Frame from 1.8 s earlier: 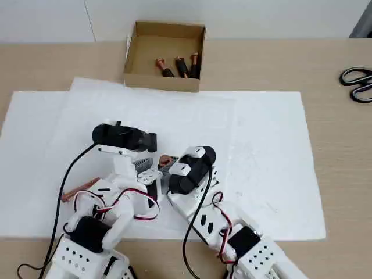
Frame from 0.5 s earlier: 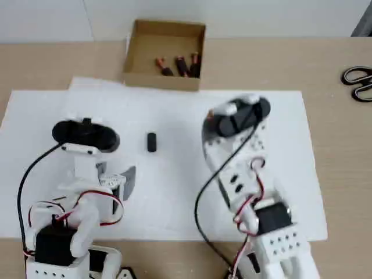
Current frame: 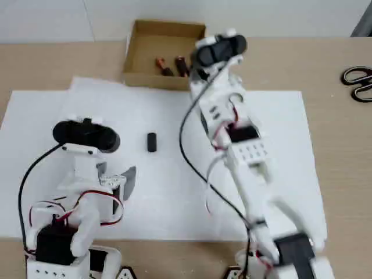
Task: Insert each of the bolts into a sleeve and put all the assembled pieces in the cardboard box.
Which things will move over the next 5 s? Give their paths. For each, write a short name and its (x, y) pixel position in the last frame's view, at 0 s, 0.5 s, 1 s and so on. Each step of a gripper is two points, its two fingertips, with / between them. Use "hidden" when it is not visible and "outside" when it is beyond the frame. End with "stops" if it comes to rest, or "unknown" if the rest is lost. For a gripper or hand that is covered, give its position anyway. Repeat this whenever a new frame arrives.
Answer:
black sleeve: (196, 62) (184, 48) hidden hidden hidden (185, 62) (185, 62) (185, 62) (185, 62) hidden hidden
copper bolt with black sleeve: (183, 69) hidden hidden (173, 70) hidden hidden hidden hidden hidden hidden hidden
left gripper: (106, 163)/(135, 167) (107, 163)/(136, 167) (107, 163)/(136, 167) (107, 163)/(136, 167) (101, 163)/(131, 166) (92, 163)/(122, 163) (43, 169)/(74, 165) (37, 167)/(69, 160) (35, 162)/(67, 155) (34, 161)/(66, 153) (33, 160)/(65, 152)
right gripper: (191, 60)/(203, 56) (178, 48)/(191, 45) (178, 52)/(192, 49) (177, 56)/(194, 54) (172, 64)/(191, 62) (164, 75)/(185, 72) (158, 86)/(178, 83) (159, 89)/(179, 86) (163, 91)/(183, 88) (170, 105)/(190, 101) (177, 119)/(197, 115)

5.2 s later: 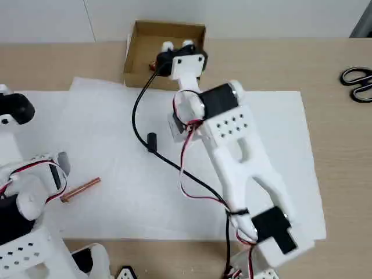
black sleeve: (152, 142) (152, 142) (152, 143) (155, 142) (164, 138) (172, 134) (186, 146) (201, 159) (203, 160) (206, 135) (229, 132)
left gripper: (32, 160)/(64, 152) (34, 163)/(67, 156) (35, 163)/(67, 156) (35, 164)/(68, 156) (37, 165)/(69, 158) (38, 167)/(71, 160) (38, 167)/(71, 160) (38, 167)/(71, 160) (38, 167)/(71, 160) (38, 165)/(70, 158) (59, 169)/(86, 158)
right gripper: (180, 124)/(200, 120) (158, 135)/(178, 131) (146, 144)/(162, 141) (149, 144)/(162, 142) (158, 141)/(170, 138) (167, 137)/(178, 134) (181, 149)/(192, 146) (195, 160)/(206, 158) (198, 161)/(209, 159) (201, 137)/(212, 134) (223, 133)/(235, 131)

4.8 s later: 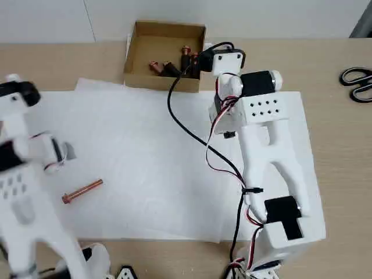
copper bolt: (82, 191) (82, 191) (82, 191) (75, 188) (67, 185) (70, 181) (71, 181) (71, 181) (70, 180) (69, 179) (68, 182)
black sleeve: (228, 129) (230, 135) stops
white paper sheet: (145, 163) (145, 163) (145, 163) (144, 163) (137, 163) (137, 163) (137, 163) (137, 163) (137, 164) (136, 165) (135, 166)
left gripper: (48, 169)/(76, 157) (76, 170)/(101, 160) (85, 198)/(105, 182) (88, 206)/(101, 189) (80, 203)/(92, 185) (77, 194)/(91, 177) (63, 198)/(73, 178) (62, 196)/(70, 177) (61, 191)/(68, 173) (61, 188)/(66, 176) (60, 188)/(63, 181)
right gripper: (222, 131)/(234, 128) (224, 137)/(236, 135) stops

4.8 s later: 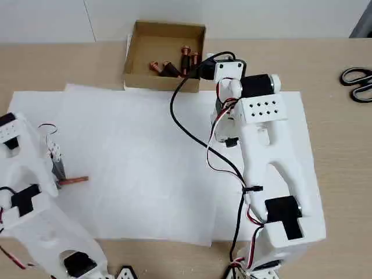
copper bolt: (67, 181) (68, 182) (68, 183) (67, 181) (67, 181) (67, 181) (67, 181) (67, 181) (67, 186) (66, 187) (74, 167)
left gripper: (61, 188)/(65, 180) (58, 188)/(61, 183) (57, 186)/(59, 184) (54, 175)/(56, 172) (51, 170)/(54, 168) (56, 177)/(64, 166) (59, 188)/(69, 171) (58, 192)/(68, 174) (58, 190)/(62, 183) (58, 189)/(62, 183) (68, 161)/(74, 158)

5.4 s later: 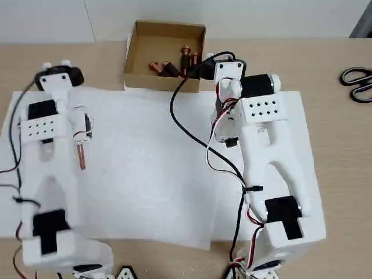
copper bolt: (80, 151) (90, 158) (92, 158) (83, 148) (77, 131) (96, 123) (116, 124) (134, 127) (148, 131) (156, 137) (158, 141)
black sleeve: (230, 137) (230, 137) (230, 137) (230, 137) hidden (243, 129) (209, 150) (181, 165) (172, 167) (169, 170) (169, 170)
left gripper: (76, 139)/(83, 138) (86, 150)/(97, 150) (89, 151)/(99, 151) (80, 138)/(87, 138) (72, 118)/(80, 118) (86, 114)/(98, 111) (103, 113)/(115, 107) (120, 115)/(132, 109) (135, 118)/(148, 113) (144, 124)/(157, 120) (146, 128)/(159, 125)
right gripper: (224, 139)/(236, 137) (224, 139)/(236, 137) (224, 139)/(236, 137) (226, 128)/(238, 126) (236, 118)/(249, 115) (235, 132)/(251, 128) (202, 152)/(215, 147) (173, 168)/(186, 162) (164, 170)/(178, 164) (160, 173)/(174, 166) (160, 173)/(174, 166)

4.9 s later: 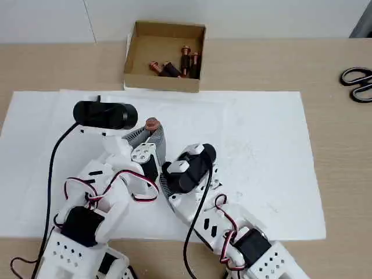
copper bolt: (158, 141) (157, 142) (158, 144) (160, 146) (161, 149) (163, 158) (163, 165) (166, 170) (169, 174) (171, 177) hidden
black sleeve: (169, 170) (169, 170) (169, 170) (169, 171) (169, 172) (170, 176) (169, 177) (169, 177) (170, 176) (182, 162) (212, 129)
left gripper: (146, 128)/(159, 124) (145, 129)/(158, 126) (146, 131)/(159, 127) (147, 133)/(160, 129) (149, 137)/(161, 133) (151, 146)/(164, 144) (150, 153)/(164, 151) (152, 157)/(173, 154) (154, 160)/(182, 158) (150, 161)/(184, 159) (138, 156)/(174, 154)
right gripper: (160, 173)/(174, 166) (160, 173)/(174, 166) (161, 174)/(175, 167) (162, 174)/(175, 167) (163, 176)/(175, 168) (164, 180)/(176, 172) (163, 181)/(174, 174) (164, 180)/(175, 173) (165, 179)/(176, 172) (176, 164)/(188, 157) (203, 127)/(217, 123)

